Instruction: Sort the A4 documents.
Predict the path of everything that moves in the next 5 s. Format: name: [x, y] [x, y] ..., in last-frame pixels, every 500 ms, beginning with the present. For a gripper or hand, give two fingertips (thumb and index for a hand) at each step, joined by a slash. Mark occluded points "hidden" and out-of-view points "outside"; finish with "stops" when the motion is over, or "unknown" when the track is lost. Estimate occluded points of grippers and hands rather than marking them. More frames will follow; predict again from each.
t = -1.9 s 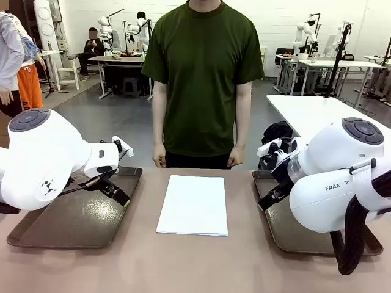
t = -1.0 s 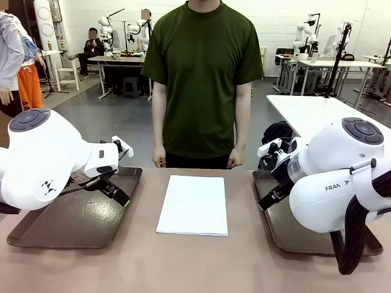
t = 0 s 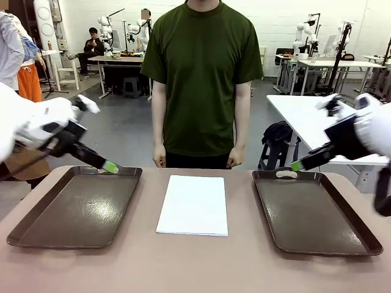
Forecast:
white A4 sheet: [195, 204] [195, 204] [195, 204] [193, 204] [188, 200] [175, 140] [180, 132] [187, 130] [177, 134] [177, 139] [181, 140]
hand on the left: [164, 166]/[159, 167] [172, 171]/[162, 172] [181, 176]/[165, 177] [181, 181]/[169, 179] [168, 172]/[162, 171] [165, 132]/[158, 136] [165, 127]/[159, 130] [163, 123]/[168, 132] [155, 129]/[155, 132] [157, 130]/[152, 131] [163, 130]/[158, 131]
hand on the right: [227, 167]/[231, 167] [227, 165]/[230, 168] [227, 164]/[230, 169] [220, 166]/[224, 173] [221, 165]/[224, 173] [210, 136]/[202, 143] [211, 128]/[201, 136] [221, 127]/[214, 139] [269, 151]/[283, 162] [277, 157]/[294, 170] [279, 159]/[295, 173]
robot's left gripper: [114, 169]/[99, 159] [78, 163]/[64, 154] [81, 166]/[68, 156] stops
robot's right gripper: [310, 156]/[292, 167] [343, 149]/[329, 157] [338, 153]/[324, 163] [338, 153]/[325, 162] [339, 153]/[325, 162] [339, 153]/[325, 162] [339, 153]/[325, 162] [339, 153]/[325, 162] [339, 153]/[325, 162] [339, 153]/[325, 162] [330, 157]/[316, 164]

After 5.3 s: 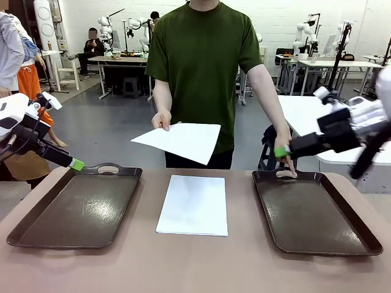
white A4 sheet: [185, 141] [191, 138] [196, 140] [197, 140] [196, 140] [195, 140] [196, 144] [199, 150] [205, 155] [226, 159] [282, 168]
hand on the left: [167, 130]/[161, 131] [173, 128]/[166, 129] [176, 129]/[169, 131] [177, 130]/[169, 132] [176, 130]/[169, 132] [175, 130]/[168, 131] [169, 138]/[168, 140] [163, 149]/[168, 152] [164, 158]/[164, 160] [164, 164]/[161, 166] [163, 163]/[160, 166]
robot's right gripper: [289, 156]/[276, 152] [243, 161]/[231, 144] [228, 155]/[218, 134] [221, 159]/[213, 136] [219, 145]/[218, 129] [210, 141]/[210, 137] [210, 140]/[210, 140] [210, 140]/[210, 140] [210, 140]/[210, 140] [227, 146]/[227, 146] [293, 149]/[293, 149]

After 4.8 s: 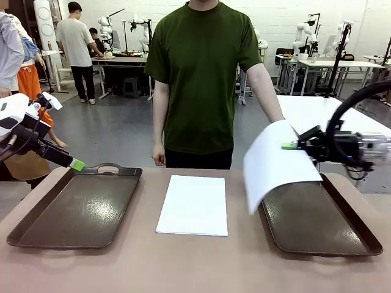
white A4 sheet: [276, 161] [291, 178] [292, 181] [297, 193] [302, 202] [305, 205] [307, 206] [308, 209] stops
hand on the right: [279, 161]/[292, 173] [279, 159]/[293, 171] [279, 159]/[294, 170] [279, 158]/[295, 169] [279, 157]/[296, 168] [280, 157]/[297, 168] [280, 157]/[297, 168] [280, 157]/[298, 168] [266, 159]/[279, 168] [241, 161]/[246, 167] [231, 162]/[233, 167]
robot's right gripper: [275, 148]/[275, 148] [294, 160]/[294, 160] [301, 167]/[301, 167] [306, 191]/[306, 191] [315, 191]/[315, 191] [316, 200]/[316, 200] [320, 198]/[318, 195] [331, 202]/[320, 195] [345, 199]/[327, 190] stops

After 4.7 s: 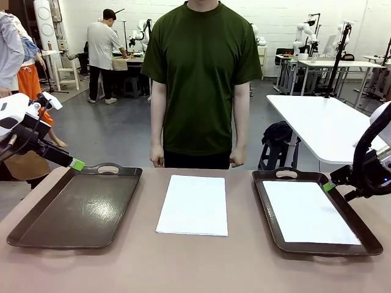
white A4 sheet: [195, 204] [195, 204] [195, 204] [195, 204] [195, 204] [195, 204] [195, 204] [195, 204] [195, 204] [190, 201] [183, 180]
hand on the left: [162, 164]/[158, 167] [163, 164]/[159, 167] [164, 164]/[160, 167] [164, 164]/[160, 167] [164, 164]/[161, 167] [165, 164]/[161, 167] [165, 164]/[161, 167] [170, 165]/[161, 169] [177, 174]/[165, 175] [174, 176]/[165, 175] [167, 157]/[159, 157]
hand on the right: [232, 162]/[233, 167] [231, 161]/[233, 166] [230, 161]/[232, 166] [229, 161]/[232, 166] [230, 161]/[232, 166] [230, 161]/[232, 166] [230, 161]/[232, 167] [227, 159]/[229, 165] [222, 164]/[226, 171] [217, 168]/[223, 178] [213, 156]/[215, 169]
robot's right gripper: [345, 198]/[326, 188] [345, 198]/[326, 188] [346, 193]/[327, 184] [344, 148]/[335, 144] [343, 146]/[339, 151] [328, 152]/[324, 161] stops

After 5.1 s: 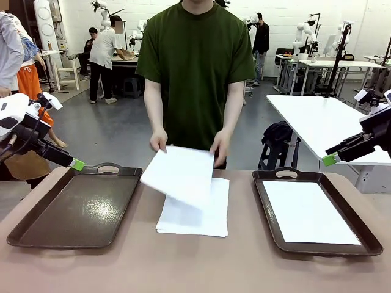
white A4 sheet: [182, 174] [178, 134] [184, 131] [188, 127] [189, 128] [190, 132] [194, 136] [196, 137] [196, 138] [196, 139] [193, 139]
hand on the left: [166, 152]/[158, 152] [166, 129]/[159, 132] [169, 126]/[162, 129] [174, 123]/[166, 126] [139, 142]/[129, 150] [112, 155]/[98, 169] [113, 155]/[97, 170] [115, 155]/[98, 169] stops
hand on the right: [211, 153]/[213, 166] [208, 129]/[203, 136] [210, 130]/[207, 135] [216, 127]/[208, 133] [217, 126]/[208, 133] [214, 129]/[212, 135] [218, 132]/[221, 136] [220, 133]/[224, 137] [220, 134]/[225, 137] [219, 134]/[225, 137] [216, 134]/[222, 137]
robot's left gripper: [81, 167]/[68, 157] [81, 167]/[68, 157] [81, 167]/[68, 157] [81, 166]/[68, 157] [81, 166]/[68, 157] [81, 166]/[68, 157] [81, 166]/[68, 157] [81, 166]/[68, 157] [112, 150]/[97, 151] [149, 130]/[137, 141] [165, 122]/[156, 139]

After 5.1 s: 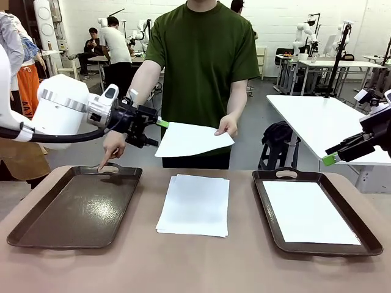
white A4 sheet: [192, 139] [193, 139] [193, 139] [194, 139] [193, 141] [193, 147] [182, 152] [169, 157] [156, 161] [131, 174] [110, 186]
hand on the left: [117, 154]/[98, 170] [117, 155]/[98, 170] [118, 155]/[99, 170] [118, 155]/[99, 169] [118, 155]/[99, 169] [118, 155]/[100, 169] [118, 155]/[101, 168] [118, 155]/[101, 168] [118, 156]/[101, 168] [117, 155]/[103, 168] [118, 153]/[105, 164]
hand on the right: [216, 134]/[222, 137] [216, 134]/[222, 137] [217, 134]/[223, 137] [217, 133]/[223, 136] [220, 136]/[224, 139] [228, 142]/[228, 145] [229, 149]/[230, 152] [230, 156]/[231, 159] [230, 164]/[233, 166] stops
robot's left gripper: [168, 126]/[159, 144] [180, 132]/[173, 153] [181, 132]/[177, 149] [182, 131]/[182, 138] [182, 136]/[182, 137] [181, 133]/[181, 133] [181, 134]/[181, 134] [181, 134]/[181, 134] [158, 142]/[158, 142] [128, 157]/[128, 157] [100, 170]/[100, 170]

